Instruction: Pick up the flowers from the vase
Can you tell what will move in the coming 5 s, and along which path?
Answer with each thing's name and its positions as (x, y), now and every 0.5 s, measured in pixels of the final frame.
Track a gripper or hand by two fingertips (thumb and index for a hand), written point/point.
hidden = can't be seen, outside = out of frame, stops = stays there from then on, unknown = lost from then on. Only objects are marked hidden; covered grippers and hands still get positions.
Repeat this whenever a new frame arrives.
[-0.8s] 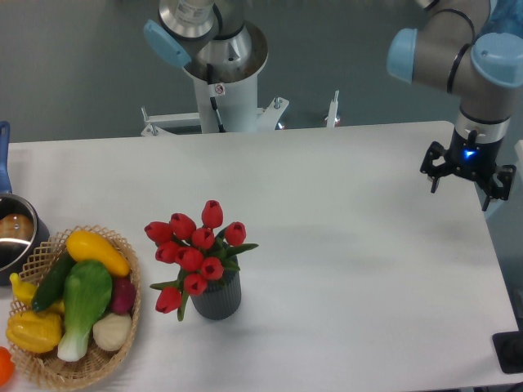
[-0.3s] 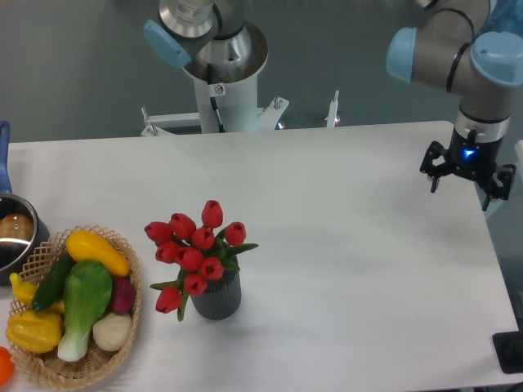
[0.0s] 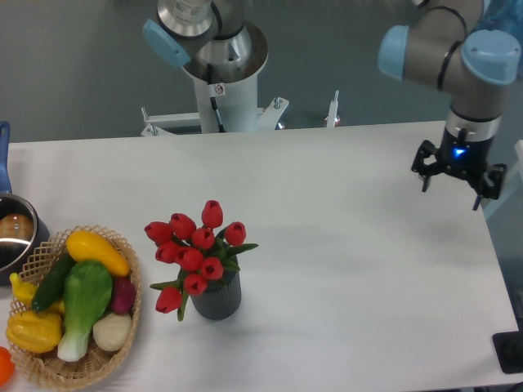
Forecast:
bouquet of red tulips: (199, 258) (199, 258) (199, 258) (199, 258) (199, 258) (199, 258) (200, 259) (200, 262) (201, 253) (202, 237) (210, 219)
gripper: (481, 206)/(433, 190) (422, 196)/(378, 178) (373, 193)/(330, 174) (306, 225)/(267, 197) (276, 249)/(240, 216) (255, 271)/(221, 231) (230, 278)/(198, 236) (209, 260)/(209, 260) (212, 253)/(212, 253) (209, 237)/(209, 237) (213, 220)/(213, 220)

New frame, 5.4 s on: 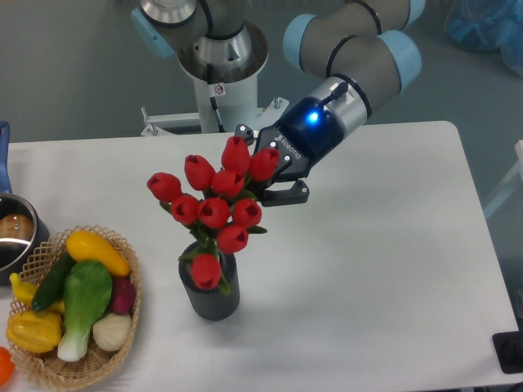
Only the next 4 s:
bouquet of red tulips: (217, 205) (231, 195) (250, 188) (304, 187) (364, 237) (375, 246) (383, 244) (389, 242) (387, 240)
dark grey ribbed vase: (210, 279) (210, 279) (210, 279) (210, 279) (210, 279) (210, 279) (210, 279) (192, 263) (170, 244)
human hand: outside outside outside outside outside outside (215, 338)/(173, 297) (208, 302)/(164, 267) (190, 281)/(148, 257)
gripper: (219, 208)/(219, 208) (233, 199)/(233, 199) (252, 195)/(252, 195) (298, 189)/(298, 189) (369, 224)/(369, 224) (385, 227)/(385, 227) (392, 221)/(392, 221) (400, 216)/(400, 216) unknown

